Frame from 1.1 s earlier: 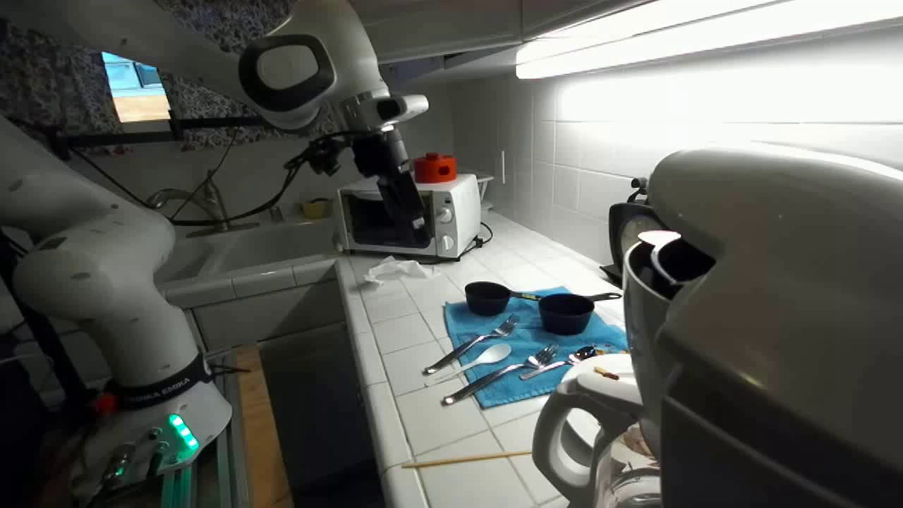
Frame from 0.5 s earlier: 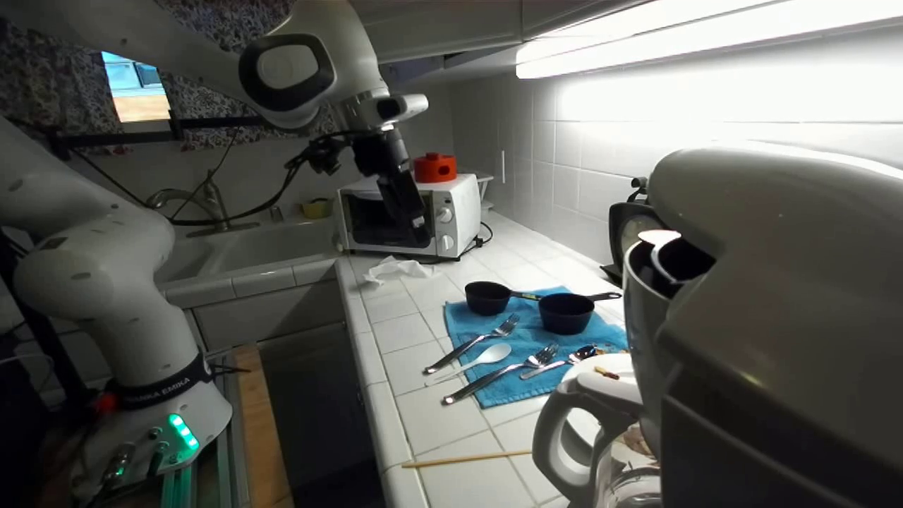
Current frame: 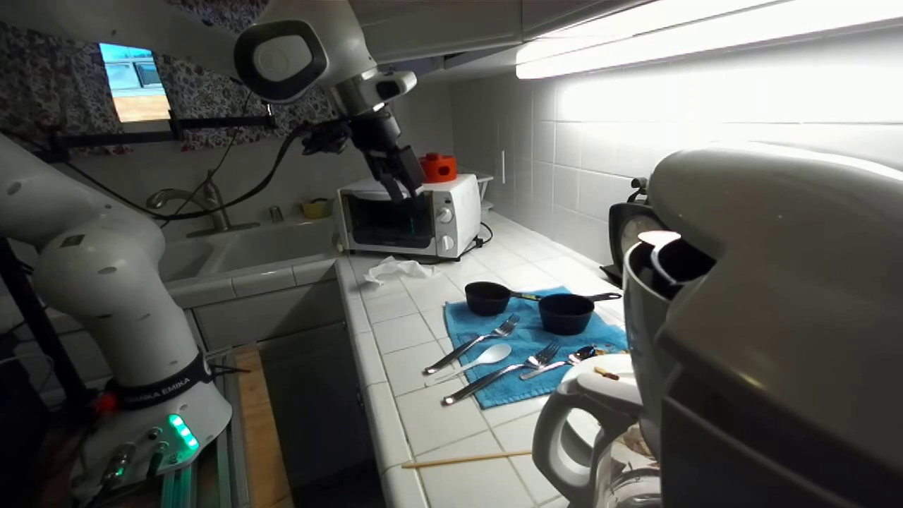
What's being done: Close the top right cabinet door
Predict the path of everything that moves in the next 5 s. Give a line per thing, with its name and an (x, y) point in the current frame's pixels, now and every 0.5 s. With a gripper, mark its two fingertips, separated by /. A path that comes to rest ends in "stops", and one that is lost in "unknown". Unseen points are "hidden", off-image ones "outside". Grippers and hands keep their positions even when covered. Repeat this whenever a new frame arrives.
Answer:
gripper: (423, 206)/(400, 201) (408, 186)/(380, 184) (392, 146)/(361, 152) (378, 103)/(346, 116) (369, 70)/(337, 87) (373, 42)/(342, 63) (373, 42)/(341, 62) (376, 43)/(342, 62) (383, 48)/(347, 62) (395, 51)/(359, 64) (412, 54)/(377, 66)

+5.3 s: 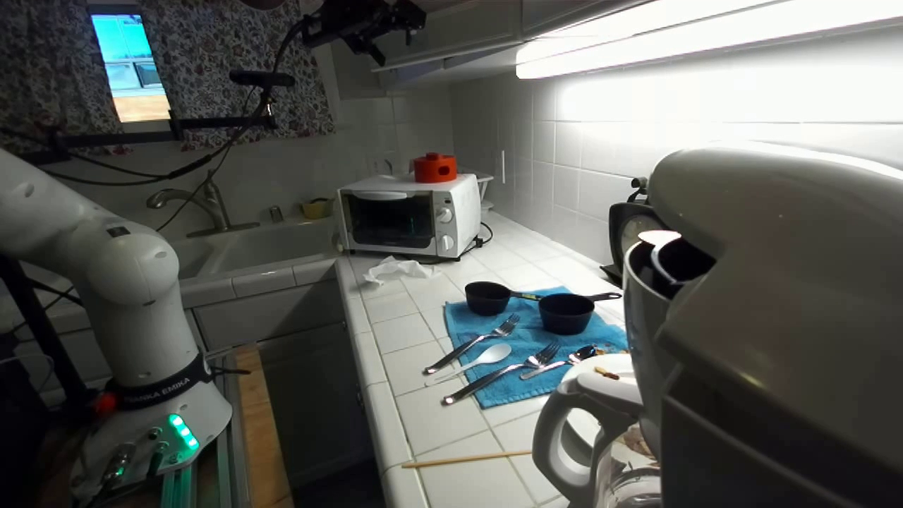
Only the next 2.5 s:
white cabinet door: (436, 27) (448, 27) (466, 26) (479, 25) stops
gripper: (420, 51)/(385, 62) (435, 43)/(401, 56) (447, 38)/(413, 51) (443, 33)/(411, 44) (425, 53)/(399, 54) (390, 74)/(366, 71)

